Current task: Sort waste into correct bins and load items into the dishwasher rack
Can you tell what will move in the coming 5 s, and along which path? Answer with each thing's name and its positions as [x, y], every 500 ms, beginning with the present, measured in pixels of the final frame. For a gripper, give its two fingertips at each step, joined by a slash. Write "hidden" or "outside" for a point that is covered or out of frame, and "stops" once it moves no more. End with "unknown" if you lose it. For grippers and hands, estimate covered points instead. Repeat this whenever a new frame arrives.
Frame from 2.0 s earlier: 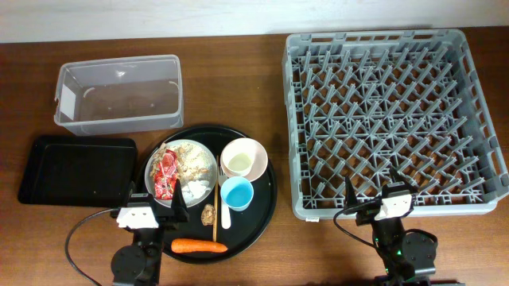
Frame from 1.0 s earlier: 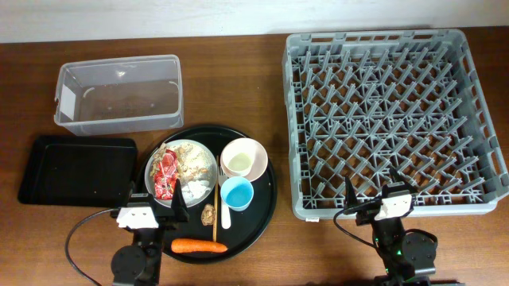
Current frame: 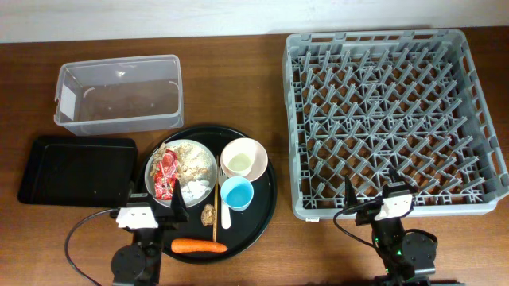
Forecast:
red wrapper: [165, 175] [165, 175] [165, 175] [165, 175] [163, 168] [157, 150] [151, 133] [156, 114] [158, 101] stops
robot's left gripper: [133, 182]/[176, 180] [131, 185]/[175, 184] [134, 170]/[179, 170] [151, 159]/[190, 156] [155, 162]/[168, 158] [164, 160]/[164, 160] [146, 114]/[146, 114] [138, 70]/[138, 69] [128, 109]/[165, 101] [168, 181]/[205, 177] [180, 190]/[201, 186]
robot's right gripper: [347, 178]/[388, 169] [343, 182]/[383, 172] [342, 172]/[381, 167] [341, 174]/[380, 169] [342, 174]/[381, 170] [342, 174]/[381, 170] [342, 174]/[381, 170] [342, 174]/[381, 169] [342, 174]/[381, 169] [340, 176]/[378, 173] [340, 177]/[379, 174]

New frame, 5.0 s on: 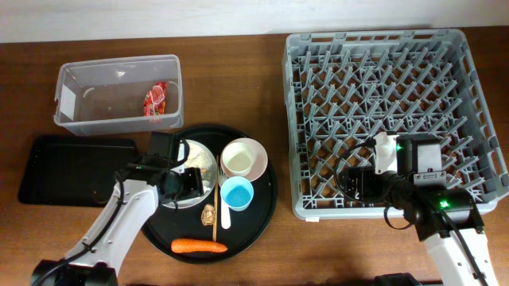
crumpled white napkin: [195, 189] [195, 189] [173, 116] hidden [164, 114] hidden [164, 114] [164, 114] hidden hidden hidden
white cup: [239, 159] [239, 159] [239, 159] [239, 159] [239, 159] [239, 159] [239, 159] [243, 157] [251, 126] [277, 137] [284, 142]
robot's left gripper: [179, 190]/[201, 186] [193, 189]/[193, 189] [170, 115]/[172, 115] [141, 94]/[164, 87] [151, 127]/[179, 119] [183, 155]/[211, 151] [215, 152]/[239, 153] [232, 156]/[232, 156] [236, 122]/[236, 122] [266, 132]/[266, 132] [280, 141]/[280, 141]
robot's right gripper: [340, 177]/[379, 174] [340, 177]/[379, 174] [340, 177]/[379, 174] [340, 177]/[379, 173] [340, 177]/[379, 173] [339, 179]/[378, 175] [339, 181]/[377, 177] [339, 181]/[377, 177] [316, 164]/[347, 149] [298, 170]/[308, 143] [299, 175]/[302, 145]

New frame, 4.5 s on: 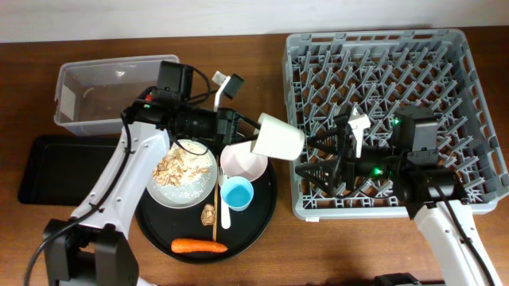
white cup: [278, 137] [284, 143] [289, 148] [288, 147] [320, 137] [422, 135] [462, 157] [452, 160] [448, 162] [449, 161] hidden
blue cup: [237, 193] [237, 193] [237, 193] [237, 193] [237, 193] [237, 193] [237, 193] [237, 193] [237, 193] [237, 193] [249, 177]
robot's left gripper: [267, 132]/[267, 132] [280, 141]/[280, 141] [280, 142]/[280, 142] [262, 144]/[272, 145] [185, 146]/[200, 143] [182, 147]/[198, 144] [182, 148]/[198, 145] [182, 148]/[198, 145] [191, 162]/[209, 161] [211, 190]/[229, 192] [228, 185]/[228, 185]
robot's right gripper: [298, 171]/[307, 143] [299, 175]/[302, 145] [300, 168]/[302, 149] [300, 161]/[304, 148] [329, 148]/[344, 145] [429, 137]/[451, 142] [455, 155]/[472, 166] [441, 148]/[477, 171] [411, 132]/[445, 148] [365, 143]/[401, 145] [365, 143]/[402, 146]

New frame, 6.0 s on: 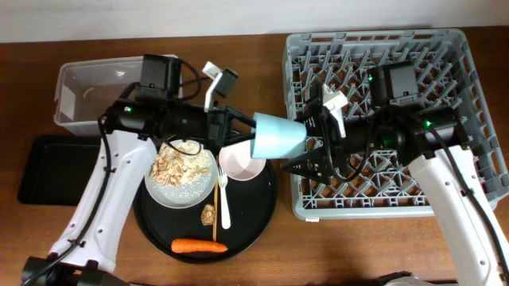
blue cup: [278, 137] [282, 134] [286, 132] [311, 125] [418, 100] [464, 100] [468, 116] [460, 124] stops
robot's left gripper: [264, 130]/[264, 130] [268, 133]/[268, 133] [265, 128]/[269, 135] [220, 146]/[235, 151] [205, 148]/[221, 153] [205, 150]/[221, 155] [205, 150]/[221, 155] [205, 150]/[221, 155] [204, 150]/[221, 155] [183, 153]/[206, 155] [122, 160]/[153, 149]
robot's right gripper: [283, 168]/[284, 133] [282, 163]/[283, 136] [282, 159]/[282, 138] [310, 134]/[326, 125] [434, 103]/[455, 111] [461, 104]/[481, 116] [460, 122]/[480, 133] [448, 117]/[483, 138] [447, 103]/[481, 126] [313, 110]/[349, 103] [246, 150]/[270, 137]

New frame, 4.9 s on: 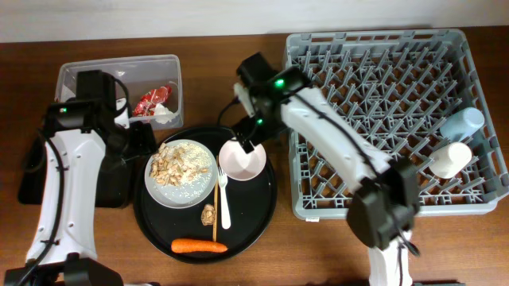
pink bowl: [243, 158] [243, 158] [243, 158] [243, 158] [244, 161] [323, 70] [386, 63] [431, 60] [406, 69] [391, 77] hidden
robot's right gripper: [243, 146]/[272, 129] [256, 158]/[268, 151] [258, 151]/[267, 146] [262, 151]/[264, 150] [264, 150]/[265, 150] [362, 58]/[362, 58] [458, 44]/[459, 44] [429, 64]/[430, 64] [403, 67]/[403, 67] [366, 86]/[382, 81] [406, 92]/[423, 91]

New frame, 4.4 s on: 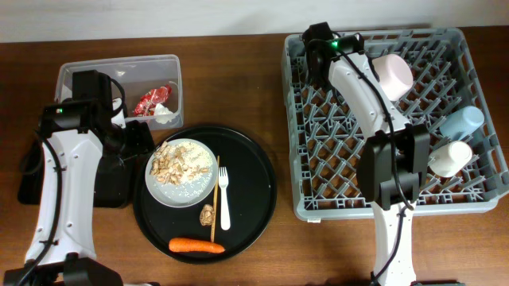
white cup: [450, 159] [450, 159] [451, 158] [452, 157] [453, 156] [453, 156] [453, 156] hidden hidden [451, 162] [440, 172]
blue cup: [462, 123] [462, 123] [462, 122] [461, 120] [460, 119] [460, 119] [460, 119] [460, 119] [460, 121] [459, 125] [457, 133]
pink bowl: [391, 77] hidden hidden hidden [406, 54] [409, 53] [395, 71] [382, 72] [380, 72] [380, 75] [380, 79]
robot's right gripper: [366, 85]/[379, 81] [399, 88]/[419, 86] [412, 88]/[415, 88] [422, 78]/[423, 78] [416, 65]/[416, 65] [420, 63]/[420, 63] [398, 84]/[404, 84] [387, 78]/[428, 85] [393, 144]/[419, 148] [356, 175]/[380, 174] [373, 156]/[397, 157]

